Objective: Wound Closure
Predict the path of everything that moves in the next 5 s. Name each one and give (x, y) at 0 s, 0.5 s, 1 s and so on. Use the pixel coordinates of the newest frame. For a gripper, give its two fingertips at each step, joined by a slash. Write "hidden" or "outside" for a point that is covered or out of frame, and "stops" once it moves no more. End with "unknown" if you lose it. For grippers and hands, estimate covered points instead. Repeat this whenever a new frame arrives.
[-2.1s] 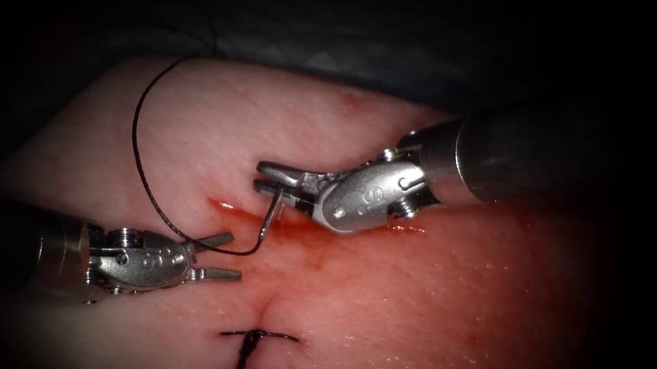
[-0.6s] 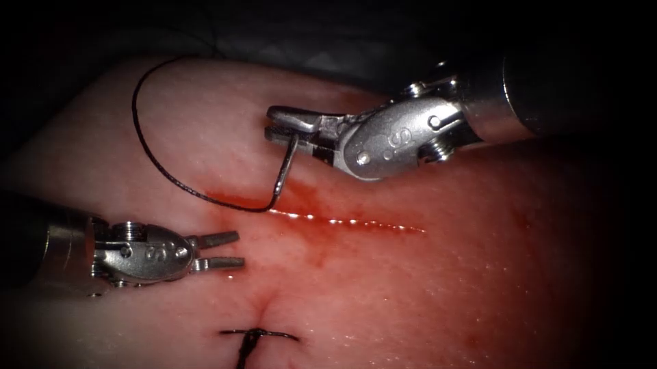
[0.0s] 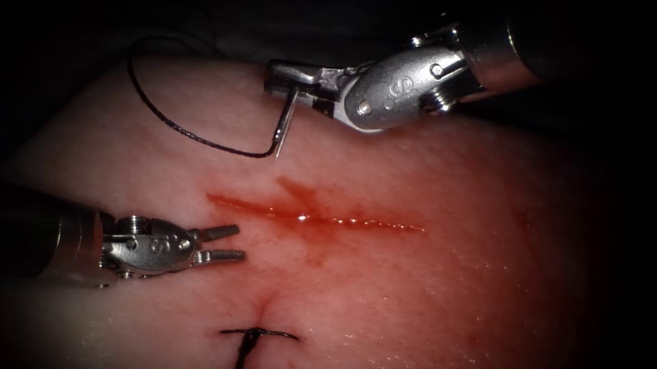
curved suture needle: (286, 121) (262, 111) (260, 130) (260, 141) (267, 153) (255, 173) (231, 200) (261, 213) (257, 209) (263, 216) (270, 223)
black suture thread: (172, 98) (157, 86) (154, 98) (154, 106) (158, 117) (146, 136) (127, 156) (158, 164) (155, 162) (165, 163) (174, 164)
left gripper: (238, 229)/(244, 255) (247, 246)/(250, 263) (248, 246)/(251, 265) (248, 248)/(252, 270) (246, 247)/(249, 271) (244, 245)/(247, 272) (240, 246)/(244, 276) stops
right gripper: (268, 66)/(265, 86) (246, 58)/(243, 77) (245, 80)/(243, 98) (244, 92)/(243, 110) (250, 103)/(249, 122) (236, 121)/(235, 140) (218, 150)/(217, 166) (243, 162)/(241, 178) (242, 160)/(240, 176) (247, 169)/(244, 184) (251, 177)/(247, 193)

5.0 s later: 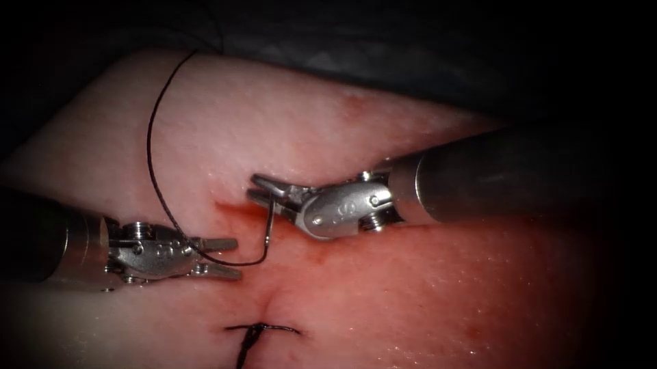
curved suture needle: (270, 223) (276, 212) (280, 200) (278, 187) (276, 174) (276, 164) (276, 161) (274, 166) (272, 181) (273, 180) (276, 173)
black suture thread: (174, 164) (177, 156) (179, 147) (178, 136) (177, 124) (183, 104) (195, 79) (197, 78) (192, 92) (196, 89) (207, 77)
left gripper: (237, 244)/(241, 275) (246, 239)/(249, 259) (254, 236)/(255, 247) (254, 238)/(255, 250) (255, 240)/(255, 252) (254, 242)/(254, 255) (252, 244)/(252, 258) stops
right gripper: (251, 177)/(247, 193) (258, 166)/(254, 182) (263, 155)/(258, 172) (261, 144)/(257, 162) (260, 133)/(256, 152) (260, 126)/(256, 143) (262, 125)/(256, 140) (260, 135)/(252, 150) (258, 163)/(248, 175) (259, 161)/(251, 173) (263, 153)/(255, 163)

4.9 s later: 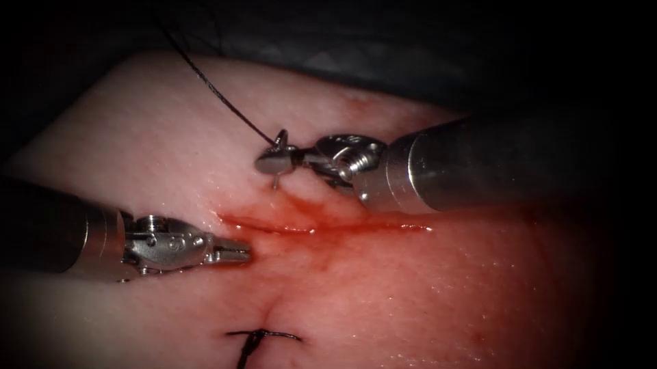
curved suture needle: (276, 173) (277, 170) (280, 166) (282, 161) (270, 159) (241, 158) (238, 157) (244, 157) stops
black suture thread: (205, 78) (214, 74) (219, 68) (220, 63) (189, 73) (119, 103) (114, 101) (130, 92) (130, 92) (129, 94) (123, 100)
right gripper: (263, 155)/(256, 165) (262, 148)/(255, 157) (263, 141)/(256, 151) (264, 144)/(258, 152) (257, 155)/(253, 162) (244, 159)/(240, 166) (258, 130)/(249, 149) (270, 109)/(261, 149) (252, 105)/(241, 156) (237, 105)/(226, 149) (227, 116)/(222, 132)

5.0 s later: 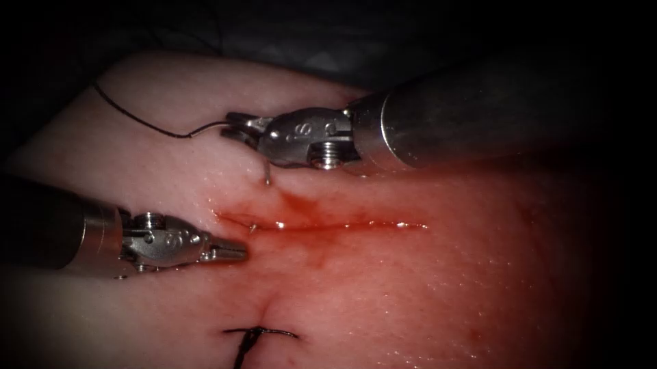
curved suture needle: (245, 159) (251, 159) (255, 161) (255, 159) (254, 157) (248, 163) (239, 178) (227, 199) (231, 200) (238, 194) (243, 190)
black suture thread: (123, 100) (170, 74) (178, 66) (187, 63) (196, 59) (204, 57) (192, 65) (168, 78) (182, 78) (206, 70) (222, 65)
left gripper: (246, 247)/(245, 256) (241, 249)/(240, 258) (235, 248)/(234, 257) (231, 247)/(230, 257) (227, 247)/(225, 257) (221, 249)/(220, 259) stops
right gripper: (227, 116)/(222, 132) (239, 115)/(230, 128) (242, 111)/(234, 125) (244, 108)/(236, 123) (244, 107)/(237, 121) (237, 113)/(229, 124) (226, 132)/(217, 144) (219, 168)/(209, 179) (223, 162)/(206, 179) (232, 135)/(210, 165) (241, 108)/(218, 144)

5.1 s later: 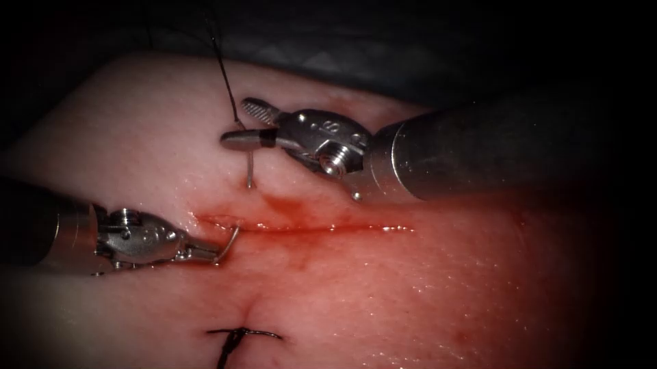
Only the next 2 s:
curved suture needle: (243, 190) (241, 191) (234, 201) (226, 222) (224, 229)
black suture thread: (223, 65) (226, 65) (220, 68) (219, 79) (227, 83)
right gripper: (243, 104)/(221, 139) (228, 123)/(218, 138) (219, 137)/(207, 149) (219, 172)/(210, 181) (222, 178)/(212, 187)

